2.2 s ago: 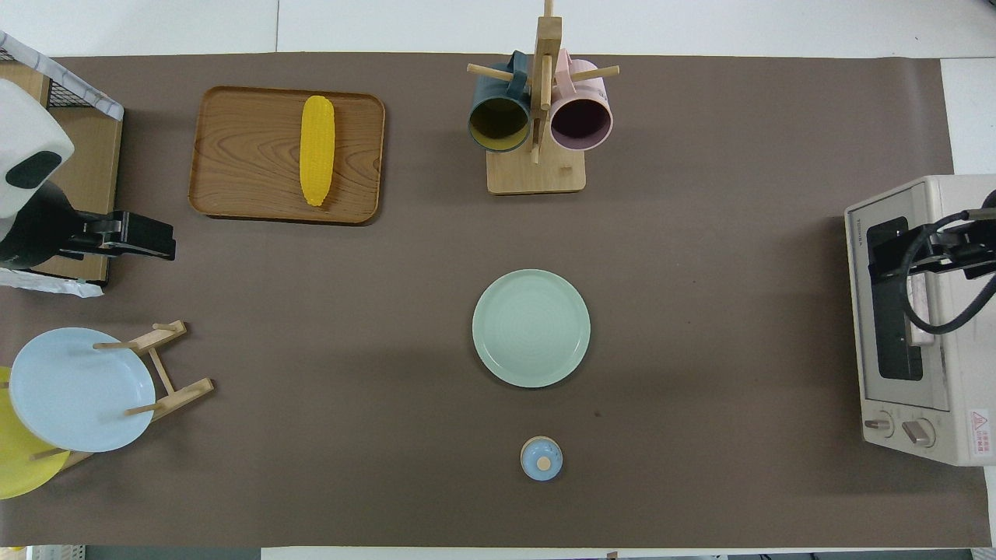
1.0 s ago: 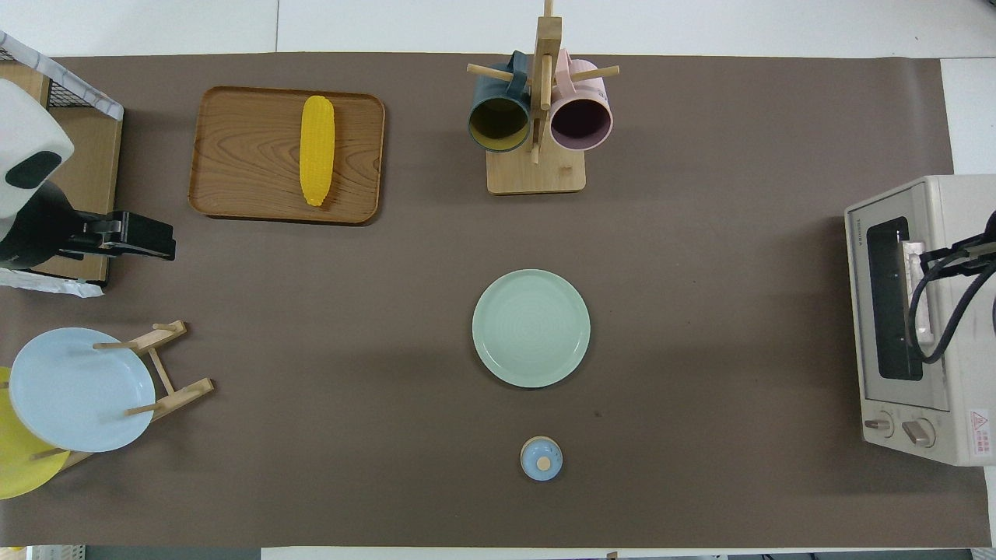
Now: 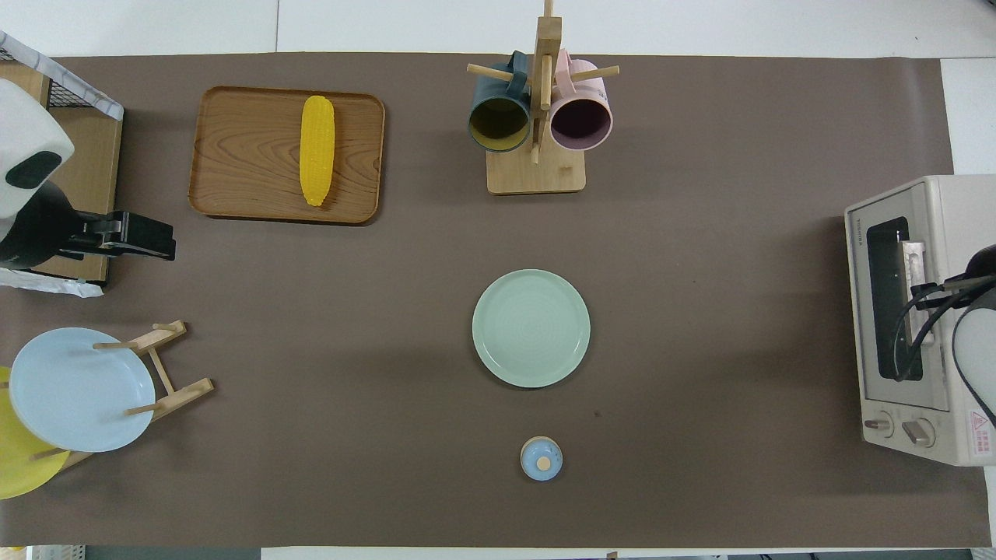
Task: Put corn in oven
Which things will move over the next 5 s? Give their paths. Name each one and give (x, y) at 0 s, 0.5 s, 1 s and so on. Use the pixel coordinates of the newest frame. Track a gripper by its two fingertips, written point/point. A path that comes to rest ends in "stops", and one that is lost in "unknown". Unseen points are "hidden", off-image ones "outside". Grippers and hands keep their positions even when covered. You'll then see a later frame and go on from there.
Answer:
toaster oven door with glass window: (896, 297) (896, 297) (887, 297) (861, 297) (832, 300) (819, 301) (812, 303) stops
robot's left gripper: (164, 247)/(78, 248) (165, 247)/(78, 248) (165, 247)/(78, 248) (168, 248)/(81, 248) (168, 248)/(81, 248) (168, 248)/(81, 248) (178, 240)/(94, 240) (275, 160)/(212, 162) (319, 129)/(263, 129) (323, 130)/(270, 126) (341, 137)/(289, 130)
robot's right gripper: (920, 304)/(920, 305) (920, 304)/(919, 304) (902, 304)/(901, 304) (838, 304)/(838, 304) (783, 298)/(783, 298) (763, 299)/(762, 299) (749, 300)/(749, 300) (745, 298)/(744, 298) (724, 289)/(723, 289) (791, 287)/(791, 287) (883, 313)/(874, 314)

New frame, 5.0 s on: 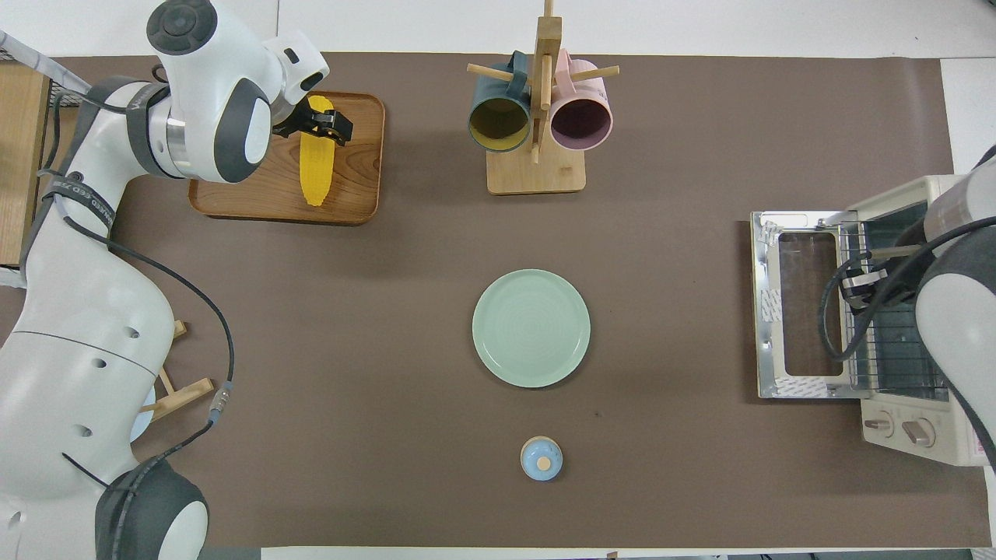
yellow corn cob: (317, 149) (316, 149) (315, 149) (384, 222) (455, 294) (517, 329) (531, 334) stops
robot's left gripper: (341, 137)/(289, 130) (334, 140)/(298, 135) (331, 135)/(299, 133) (357, 177)/(321, 178) (475, 266)/(438, 267) (543, 312)/(508, 310) (544, 311)/(510, 309) (547, 311)/(506, 308) (532, 296)/(474, 294) (403, 247)/(336, 249) (245, 221)/(173, 229)
robot's right gripper: (881, 313)/(876, 314) (924, 313)/(856, 314) (929, 304)/(848, 306) (933, 287)/(852, 287) (938, 283)/(857, 282) (938, 282)/(856, 281) (937, 281)/(855, 281) (935, 281)/(854, 281) (932, 276)/(850, 277) (866, 267)/(785, 269) (650, 306)/(572, 304)

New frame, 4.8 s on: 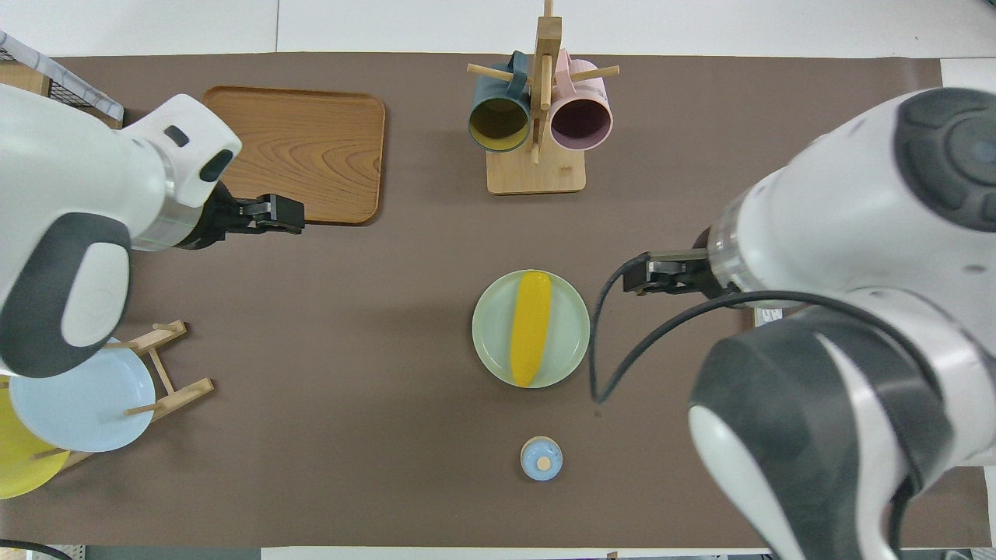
yellow corn cob: (531, 328) hidden (531, 328) (531, 328) (531, 328) (533, 328) (563, 321) (648, 284) (744, 272) hidden hidden
pale green plate: (531, 328) hidden (531, 328) (531, 328) (531, 328) (535, 328) (559, 321) (642, 283) (738, 274) hidden hidden
robot's left gripper: (291, 221)/(220, 229) (198, 237)/(122, 240) (163, 287)/(80, 281) (171, 264)/(88, 261) (180, 259)/(98, 255) (184, 263)/(103, 259) (181, 254)/(101, 251) (165, 252)/(85, 251) stops
robot's right gripper: (719, 287)/(638, 287) (537, 319)/(469, 320) (497, 332)/(457, 338) (487, 337)/(460, 341) (487, 343)/(461, 348) (490, 347)/(476, 350) (499, 336)/(497, 337) (578, 291)/(576, 291) (686, 280)/(684, 280) (788, 285)/(786, 285) (835, 306)/(833, 306)

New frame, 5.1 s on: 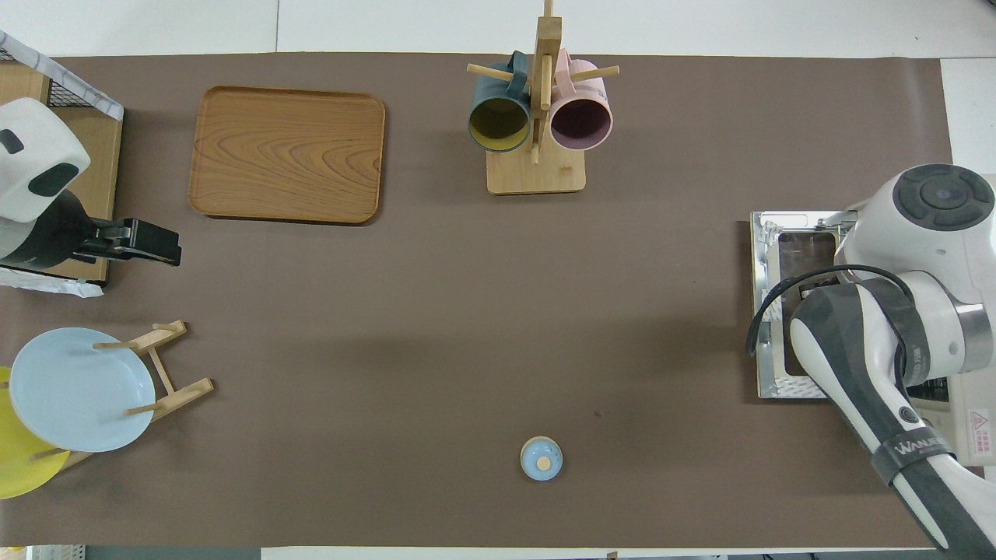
pale green plate: hidden hidden hidden (889, 310) (889, 310) (889, 310) (889, 310) (895, 309) (907, 308) hidden (942, 306)
toaster oven door with glass window: (806, 305) (806, 305) (806, 305) (806, 305) (806, 305) (806, 305) (807, 305) (812, 304) (841, 299) (887, 297) (896, 297)
robot's right gripper: (836, 309)/(834, 309) (857, 313)/(808, 315) (818, 301)/(778, 303) (706, 329)/(706, 329) (714, 359)/(714, 359) (733, 366)/(733, 366) (743, 369)/(743, 368) (753, 368)/(752, 368) (805, 357)/(804, 357) (923, 357)/(923, 357) (931, 353)/(931, 353)

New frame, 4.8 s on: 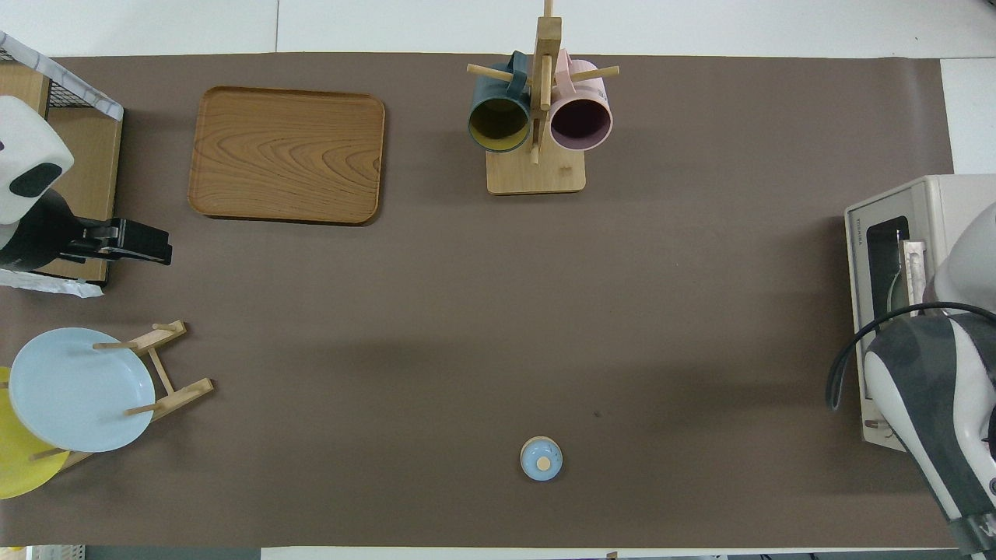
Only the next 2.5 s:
robot's right gripper: (926, 356)/(926, 356) (931, 338)/(931, 338) (954, 318)/(906, 320) (959, 285)/(871, 293) (951, 273)/(861, 279) (953, 273)/(864, 277)

